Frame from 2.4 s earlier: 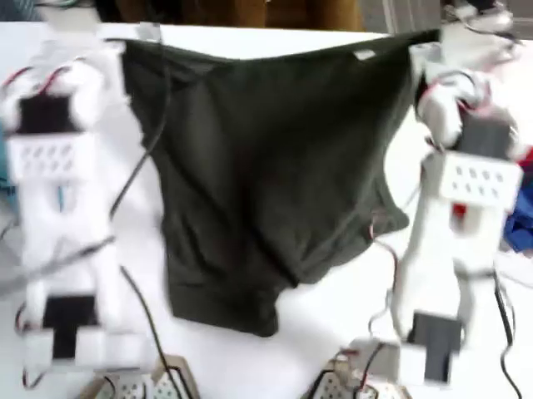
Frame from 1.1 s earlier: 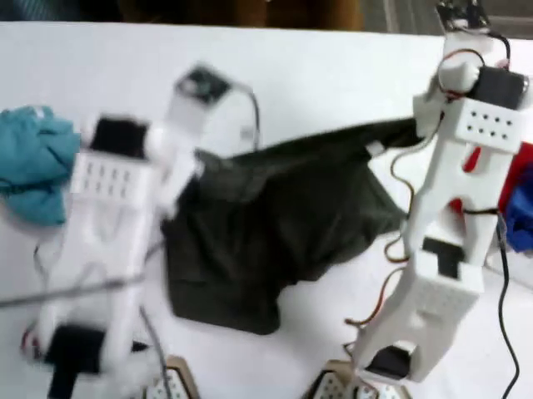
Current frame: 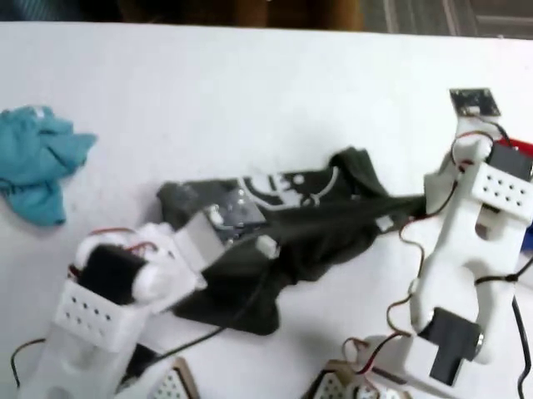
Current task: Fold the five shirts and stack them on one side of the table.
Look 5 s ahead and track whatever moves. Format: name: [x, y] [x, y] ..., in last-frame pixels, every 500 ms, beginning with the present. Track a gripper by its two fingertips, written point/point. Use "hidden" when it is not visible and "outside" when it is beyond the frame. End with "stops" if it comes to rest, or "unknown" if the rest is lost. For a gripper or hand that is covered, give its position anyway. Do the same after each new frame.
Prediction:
left gripper: [190, 295]/[193, 300] [154, 271]/[147, 306] [164, 200]/[174, 217] [171, 172]/[192, 181] [176, 198]/[193, 208] [181, 205]/[190, 210] [180, 205]/[189, 210] [178, 205]/[187, 210] [175, 204]/[183, 209] stops
right gripper: [426, 208]/[430, 203] [420, 219]/[426, 216] [421, 230]/[431, 234] [439, 230]/[453, 239] [447, 207]/[464, 217] [394, 178]/[415, 185] [347, 159]/[368, 162] [356, 158]/[372, 160] [373, 149]/[388, 153] [354, 153]/[372, 155] [392, 151]/[405, 154]

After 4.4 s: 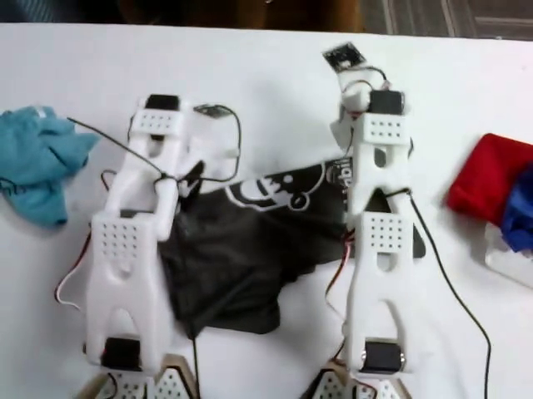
dark green printed shirt: [276, 239] [276, 239] [276, 239] [274, 232] [260, 204] [255, 197] [252, 192] stops
left gripper: [175, 204]/[183, 209] [173, 201]/[182, 207] [173, 200]/[182, 206] [172, 197]/[182, 202] [160, 167]/[167, 170] [130, 158]/[145, 154] [88, 183]/[109, 180] [39, 246]/[61, 256] [34, 259]/[55, 268] [28, 273]/[49, 281] [28, 273]/[49, 281]
right gripper: [344, 154]/[363, 155] [396, 151]/[408, 155] [376, 150]/[391, 153] [352, 158]/[362, 158] [361, 139]/[371, 139] [370, 137]/[382, 138] [332, 163]/[347, 165] [246, 219]/[263, 221] [236, 226]/[253, 225] [227, 234]/[244, 229] [225, 232]/[241, 227]

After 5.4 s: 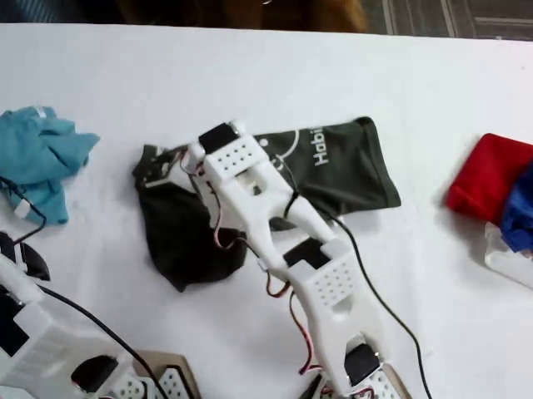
right gripper: [223, 230]/[239, 224] [228, 242]/[243, 236] [230, 259]/[247, 254] [229, 254]/[246, 249] [228, 248]/[246, 243] [227, 242]/[245, 238] [219, 254]/[239, 250] [213, 253]/[234, 249] [208, 247]/[230, 242] [211, 242]/[232, 239] [210, 241]/[231, 238]

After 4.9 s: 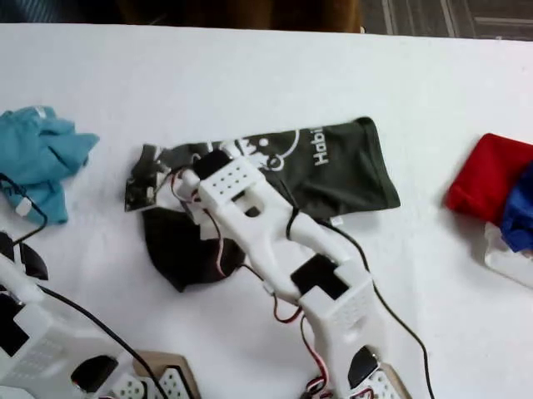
left gripper: [27, 272]/[47, 280] [27, 272]/[47, 280] [27, 272]/[47, 280] [27, 272]/[47, 280] [27, 272]/[47, 280] [27, 272]/[47, 280] [27, 272]/[47, 280] [27, 272]/[47, 280] [0, 286]/[12, 290] [0, 285]/[8, 288] [0, 291]/[2, 293]
right gripper: [211, 242]/[232, 239] [209, 238]/[229, 234] [215, 228]/[234, 225] [220, 245]/[237, 239] [217, 254]/[236, 250] [217, 256]/[234, 253] [208, 254]/[227, 250] [197, 254]/[220, 251] [182, 247]/[203, 244] [174, 250]/[195, 245] [164, 264]/[185, 259]

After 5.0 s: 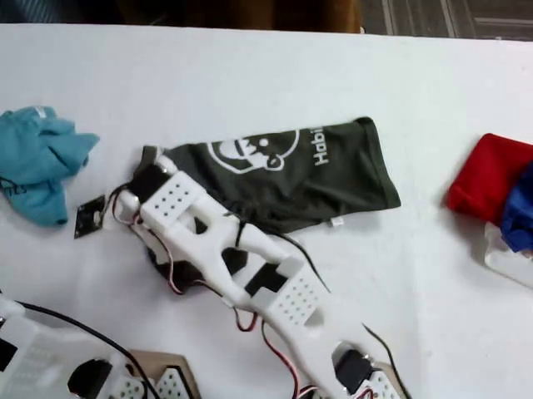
left gripper: [0, 291]/[2, 293] outside outside outside outside outside outside [3, 281]/[22, 287] [67, 176]/[80, 179] [126, 159]/[135, 164] [134, 165]/[145, 164]
right gripper: [164, 264]/[185, 259] [204, 213]/[224, 212] [227, 237]/[244, 233] [227, 250]/[244, 247] [208, 239]/[228, 237] [189, 241]/[209, 237] [182, 252]/[202, 248] [183, 235]/[204, 231] [285, 168]/[303, 167] [335, 148]/[352, 148] [353, 147]/[362, 145]

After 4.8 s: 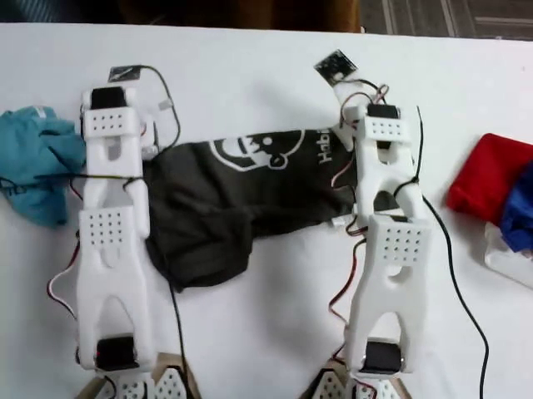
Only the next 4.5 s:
left gripper: [139, 164]/[147, 167] [127, 167]/[142, 159] [107, 180]/[121, 177] [86, 192]/[100, 195] [69, 202]/[83, 209] [69, 202]/[83, 209] [73, 205]/[87, 216] [90, 217]/[104, 234] [118, 233]/[132, 256] [147, 249]/[162, 278]
right gripper: [350, 150]/[359, 148] [357, 142]/[366, 141] [318, 164]/[331, 166] [279, 186]/[296, 190] [245, 207]/[265, 213] [237, 224]/[255, 228] [241, 224]/[259, 225] [270, 206]/[289, 210] [319, 203]/[339, 210] [361, 201]/[381, 211]

